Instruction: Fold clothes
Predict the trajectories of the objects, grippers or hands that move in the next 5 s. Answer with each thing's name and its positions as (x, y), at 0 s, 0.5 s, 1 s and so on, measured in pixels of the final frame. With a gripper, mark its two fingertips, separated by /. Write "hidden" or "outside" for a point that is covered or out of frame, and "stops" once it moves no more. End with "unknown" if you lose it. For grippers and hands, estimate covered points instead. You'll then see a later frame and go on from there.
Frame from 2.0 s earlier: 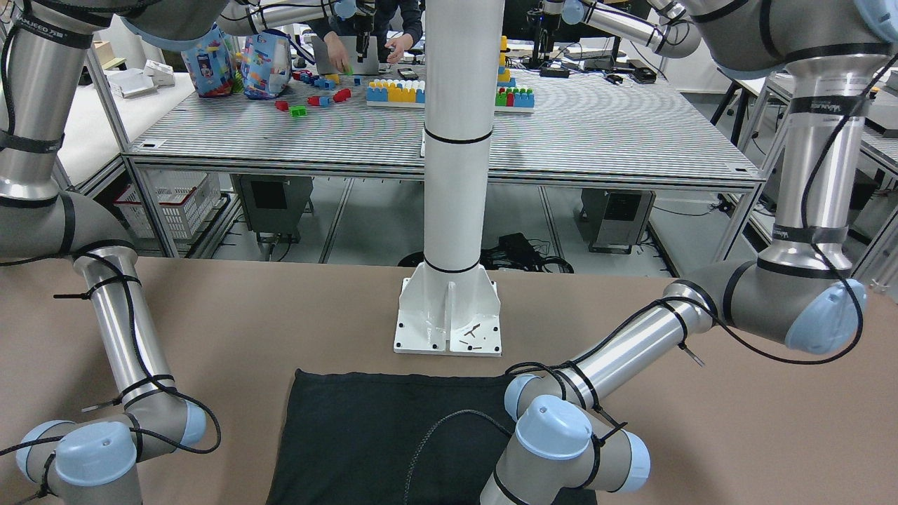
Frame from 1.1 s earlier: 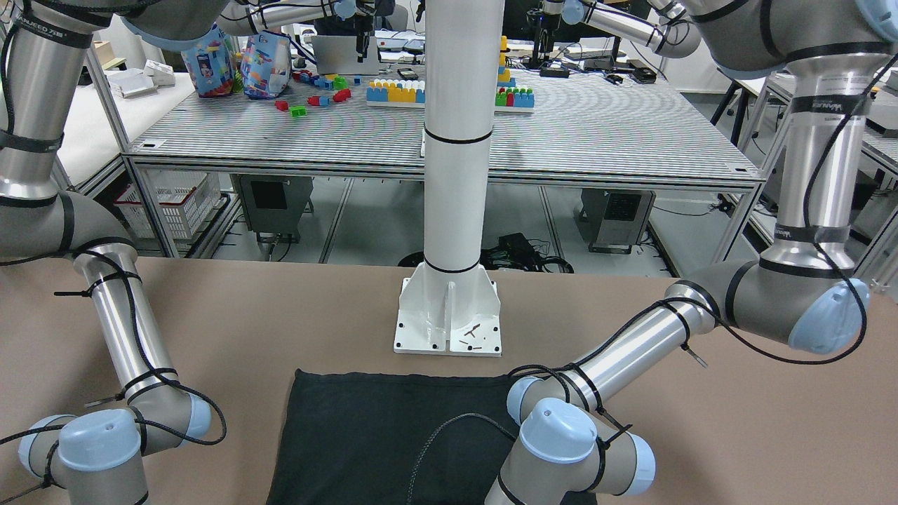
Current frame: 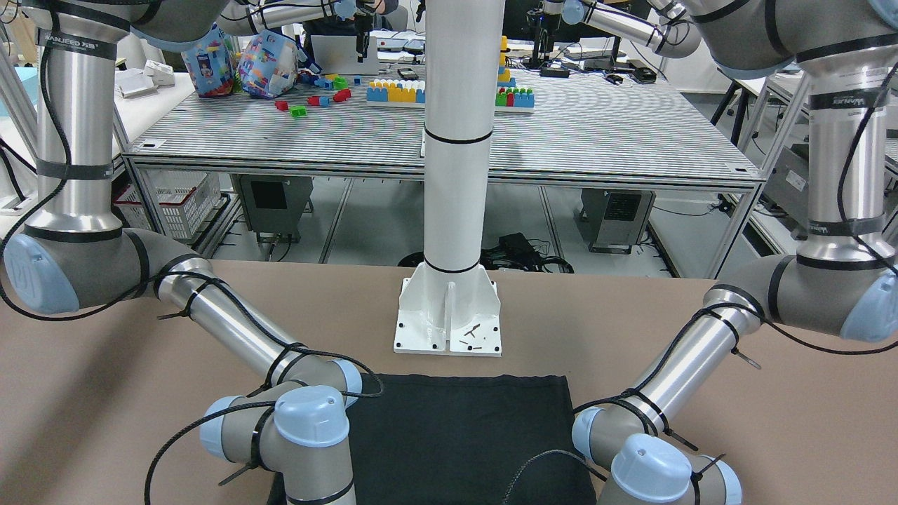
left gripper: outside outside outside outside (324, 459)/(375, 460) (307, 429)/(352, 429) (289, 396)/(328, 396) (276, 373)/(310, 372) stops
right gripper: outside outside outside outside (554, 477)/(599, 501) (553, 440)/(593, 458) (552, 399)/(587, 411) (551, 370)/(580, 377) (551, 371)/(573, 376) stops

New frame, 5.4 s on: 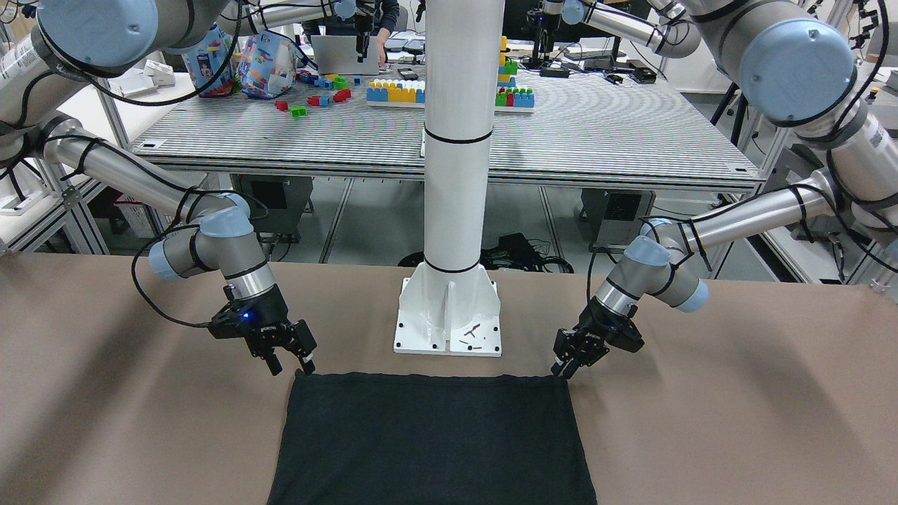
left gripper: (276, 373)/(310, 373) (276, 374)/(310, 374) (275, 374)/(309, 374) (275, 375)/(308, 375) (273, 376)/(307, 376) (267, 379)/(300, 379) (272, 382)/(297, 382) (287, 380)/(302, 379) (296, 377)/(304, 377) (299, 379)/(303, 379) (296, 385)/(300, 385)

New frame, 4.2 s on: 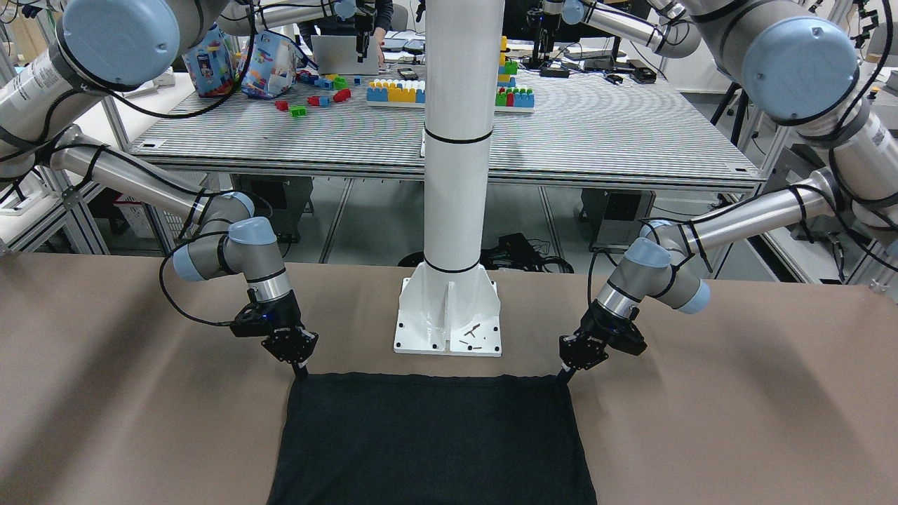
black T-shirt: (432, 443) (432, 442) (431, 441) (435, 430) (439, 417) (443, 409) (446, 404) (445, 425) (443, 452) (442, 457) (441, 461)
left gripper: (300, 376)/(305, 376) (298, 382)/(302, 382) (295, 388)/(299, 388) (308, 347)/(313, 347) (325, 298)/(329, 297) (329, 288)/(333, 287) (327, 297)/(332, 295) (312, 343)/(317, 341) (292, 400)/(298, 398) (281, 450)/(288, 448) (270, 500)/(277, 497)
right gripper: (560, 380)/(564, 383) (559, 385)/(563, 388) (557, 391)/(563, 393) (557, 350)/(562, 353) (557, 301)/(561, 305) (563, 296)/(567, 300) (572, 312)/(576, 316) (586, 380)/(591, 385) (600, 459)/(606, 463) outside outside

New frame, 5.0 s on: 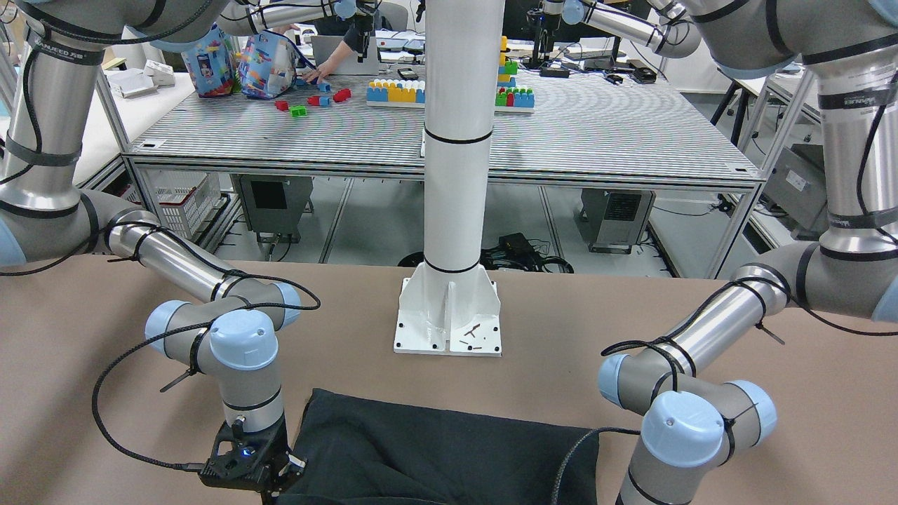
black T-shirt: (441, 462) (439, 462) (438, 462) (438, 462) (438, 462) (438, 462) (441, 462) (446, 463) (457, 468) (468, 473) (476, 476)
left gripper: (269, 504)/(276, 501) (254, 502)/(283, 499) (238, 501)/(289, 497) stops
right gripper: outside outside (634, 499)/(688, 504) (614, 476)/(661, 488) (579, 438)/(617, 462) (573, 428)/(600, 452) (584, 433)/(599, 446) (593, 436)/(599, 442) outside outside outside

